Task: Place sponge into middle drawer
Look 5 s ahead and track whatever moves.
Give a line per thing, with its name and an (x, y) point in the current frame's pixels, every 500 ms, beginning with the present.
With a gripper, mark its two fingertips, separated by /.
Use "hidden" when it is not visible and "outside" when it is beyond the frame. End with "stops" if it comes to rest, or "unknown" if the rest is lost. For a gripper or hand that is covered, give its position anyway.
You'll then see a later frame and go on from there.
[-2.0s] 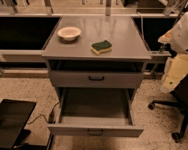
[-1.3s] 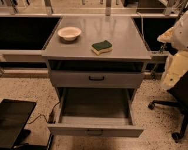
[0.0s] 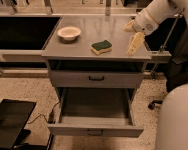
green and yellow sponge: (102, 47) (102, 47) (102, 47) (102, 47) (102, 47) (102, 47) (102, 47) (101, 49) (104, 49) (108, 47) (120, 36)
robot gripper: (123, 29)/(128, 56) (119, 30)/(121, 55) (117, 30)/(119, 55) (110, 33)/(112, 57) (102, 35)/(105, 58) (97, 37)/(99, 59) (97, 38)/(98, 58) (95, 43)/(98, 58) (98, 43)/(101, 56) (102, 41)/(104, 54) (114, 29)/(115, 44)

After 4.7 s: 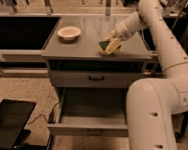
green and yellow sponge: (109, 47) (126, 31) (136, 20) (134, 26) (131, 40) (125, 59) (120, 70) (117, 76) (111, 84) (105, 92) (98, 100)
robot gripper: (104, 41)/(106, 54) (120, 24)/(120, 40) (130, 11)/(129, 30) (128, 16)/(127, 36) (126, 31)/(123, 50) (121, 50)/(117, 68) (117, 62)/(113, 79) (114, 68)/(110, 84) (109, 76)/(105, 92) (103, 85)/(99, 99) (96, 93)/(93, 107)

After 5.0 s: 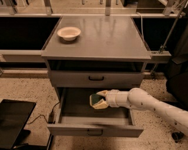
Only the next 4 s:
green and yellow sponge: (98, 100) (98, 104) (98, 107) (98, 110) (99, 111) (100, 112) stops
robot gripper: (96, 93)/(93, 107) (97, 97)/(93, 110) (97, 101)/(93, 113) (97, 104)/(94, 116) (99, 105)/(94, 116) (100, 107)/(95, 117) (101, 106)/(96, 116) (103, 104)/(96, 116) (108, 100)/(94, 120)

